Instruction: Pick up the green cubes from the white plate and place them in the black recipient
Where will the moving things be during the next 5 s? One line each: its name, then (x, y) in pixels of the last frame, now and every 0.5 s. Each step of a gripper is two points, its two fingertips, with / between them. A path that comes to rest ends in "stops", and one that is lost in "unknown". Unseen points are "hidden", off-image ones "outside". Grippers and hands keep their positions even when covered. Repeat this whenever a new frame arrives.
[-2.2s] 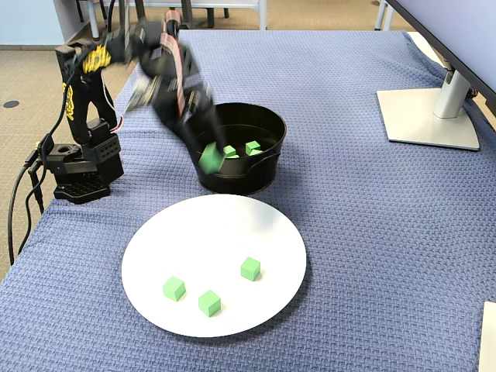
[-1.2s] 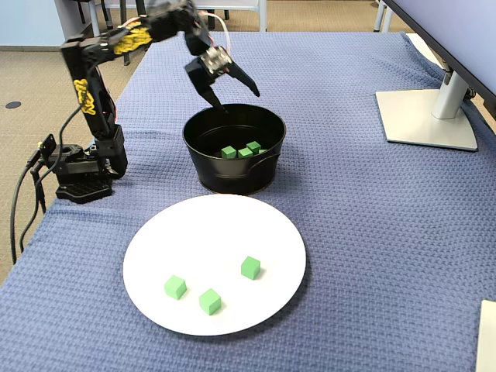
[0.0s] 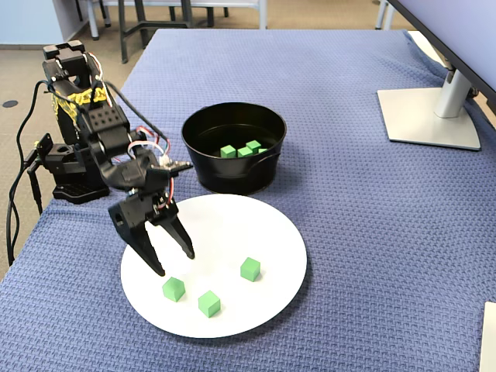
green cube: (174, 288) (174, 288) (175, 288) (175, 288) (175, 288) (183, 249) (207, 179) (233, 145) hidden hidden hidden
gripper: (168, 278)/(186, 269) (168, 288)/(186, 279) (168, 294)/(187, 283) (169, 298)/(188, 287) (169, 298)/(171, 296) (181, 273)/(184, 271) (214, 156)/(216, 154) (234, 128)/(237, 125) (239, 137)/(254, 122) (228, 239)/(248, 225) (250, 263)/(266, 248)

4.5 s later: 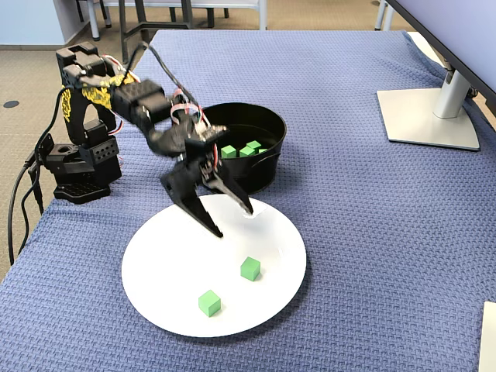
green cube: (250, 268) (250, 268) (250, 268) (251, 269) (251, 270) (233, 209) (228, 127) (231, 121) (234, 134) (238, 148) (238, 148)
gripper: (228, 239)/(248, 225) (250, 263)/(266, 248) (258, 269)/(271, 255) (257, 277)/(269, 263) (252, 278)/(255, 276) (235, 227)/(238, 225) (225, 125)/(227, 123) (229, 115)/(245, 98) (230, 152)/(230, 152) (206, 278)/(227, 264) (212, 292)/(234, 278)

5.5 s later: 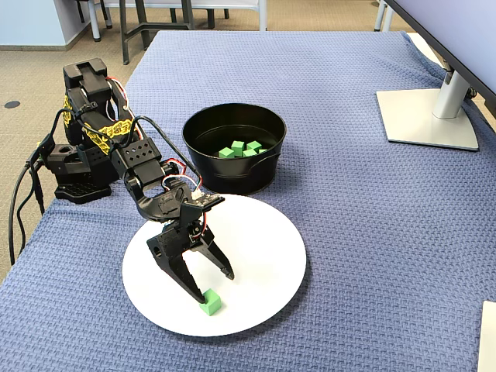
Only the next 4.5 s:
green cube: (209, 303) (215, 298) (215, 299) (211, 281) (202, 187) (218, 120) (228, 141) (230, 146) stops
gripper: (208, 306)/(228, 291) (208, 312)/(228, 298) (212, 312)/(218, 307) (208, 305)/(211, 303) (196, 192)/(199, 190) (225, 117)/(228, 115) (225, 112)/(248, 95) (184, 125)/(185, 124) (164, 163)/(164, 163) (161, 176)/(161, 176)

